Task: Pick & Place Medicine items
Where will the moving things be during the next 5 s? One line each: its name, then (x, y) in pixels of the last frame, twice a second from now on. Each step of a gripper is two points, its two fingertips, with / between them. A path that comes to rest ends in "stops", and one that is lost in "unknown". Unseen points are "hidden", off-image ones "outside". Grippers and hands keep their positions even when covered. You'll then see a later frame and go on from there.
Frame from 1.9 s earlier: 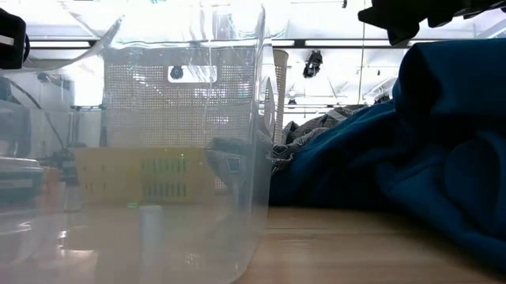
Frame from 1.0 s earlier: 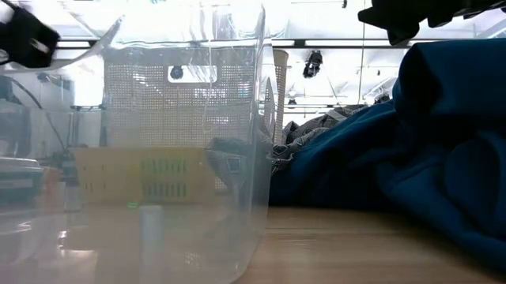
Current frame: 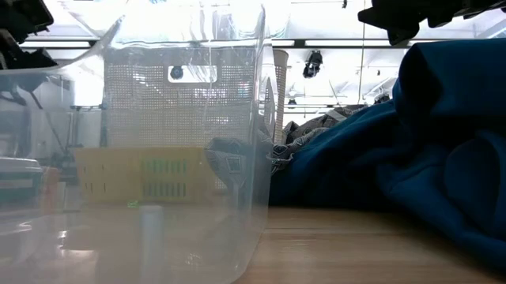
robot's left gripper: (63, 66)/(37, 31) (65, 14)/outside (19, 19)/outside outside (25, 77)/(17, 54) (41, 75)/(38, 53) (55, 73)/(53, 54) (68, 72)/(69, 56) (89, 44)/(87, 27) (102, 13)/outside (94, 36)/(92, 18)

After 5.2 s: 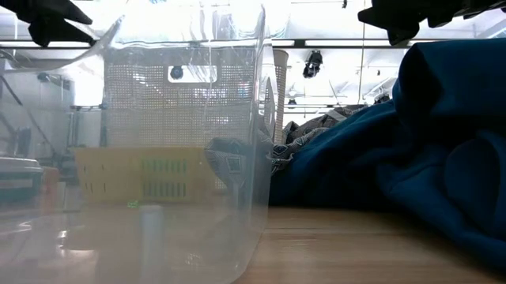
white perforated basket: (195, 121) (195, 121) (195, 121) (195, 121) (195, 121) (200, 121) (203, 121) (203, 121) (204, 121) (210, 121) (218, 120)
robot's left gripper: (94, 39)/(93, 23) (114, 10)/outside (172, 20)/(175, 7) (145, 49)/(154, 43) (93, 65)/(105, 65) (98, 104)/(105, 104) (107, 102)/(113, 101) (94, 101)/(103, 100) (95, 121)/(101, 121) (98, 133)/(103, 135) (78, 124)/(109, 120)

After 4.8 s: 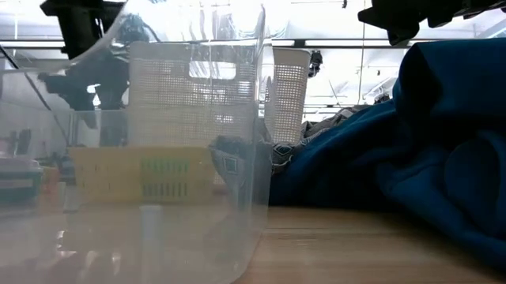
white perforated basket: (217, 120) (221, 120) (225, 121) stops
dark medicine bottle with white cap: hidden hidden hidden hidden hidden hidden hidden hidden (101, 142) (98, 126) (91, 99)
robot's left gripper: (93, 125)/(113, 123) (84, 137)/(118, 131) (90, 161)/(124, 151) (82, 162)/(113, 155) (80, 169)/(110, 163) (86, 177)/(114, 170) (88, 179)/(115, 172) (91, 179)/(114, 173) (95, 157)/(119, 151) (93, 126)/(114, 117) (87, 111)/(104, 97)

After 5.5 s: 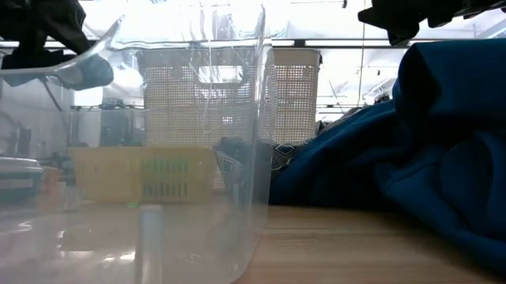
dark medicine bottle with white cap: (85, 73) (85, 91) (100, 98) (123, 111) (123, 128) (122, 146) (122, 159) (123, 167) (125, 174) stops
robot's left gripper: (90, 82)/(98, 61) (89, 100)/(102, 78) (102, 110)/(121, 88) (123, 119)/(143, 97) (117, 138)/(138, 118) (111, 144)/(138, 121) (110, 144)/(141, 118) (104, 131)/(133, 105) (93, 109)/(123, 84) outside/(20, 40) outside

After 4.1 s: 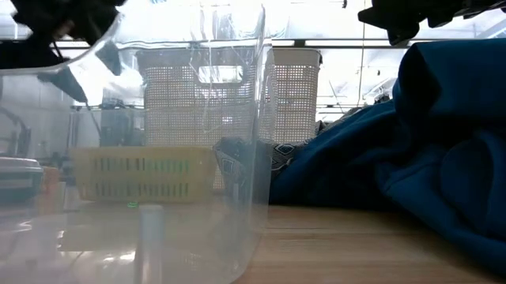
robot's left gripper: (86, 98)/(116, 74) outside outside outside outside outside outside outside outside outside outside

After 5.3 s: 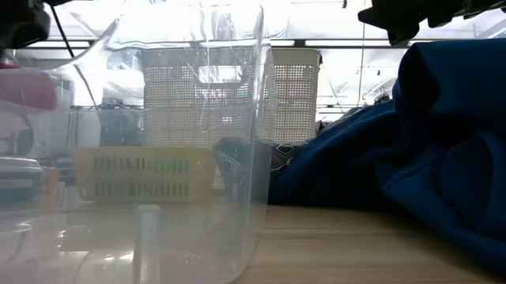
pink medicine bottle: (19, 90) (86, 69) (157, 77) (149, 86) (161, 96) (157, 122) (159, 139) (162, 157) stops
robot's left gripper: outside (86, 82)/(107, 65) (153, 89)/(169, 69) (144, 97)/(163, 81) (164, 105)/(177, 92) (159, 128)/(173, 117) (158, 142)/(176, 128) (155, 140)/(181, 119) (153, 127)/(181, 109) (150, 120)/(182, 102) (153, 94)/(179, 80)

